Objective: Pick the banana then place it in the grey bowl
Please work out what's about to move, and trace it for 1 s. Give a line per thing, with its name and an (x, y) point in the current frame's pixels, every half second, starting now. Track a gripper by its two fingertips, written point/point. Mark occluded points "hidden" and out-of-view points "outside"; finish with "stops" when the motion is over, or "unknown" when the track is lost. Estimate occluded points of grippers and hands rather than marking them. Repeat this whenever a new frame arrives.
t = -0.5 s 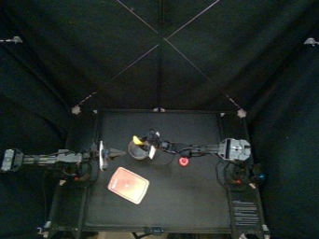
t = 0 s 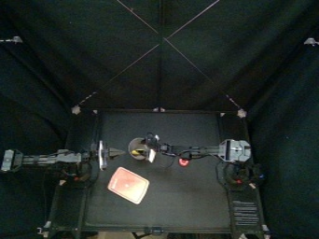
right gripper: (138, 141)/(135, 150) (156, 153)/(154, 161) (166, 156)/(165, 164)

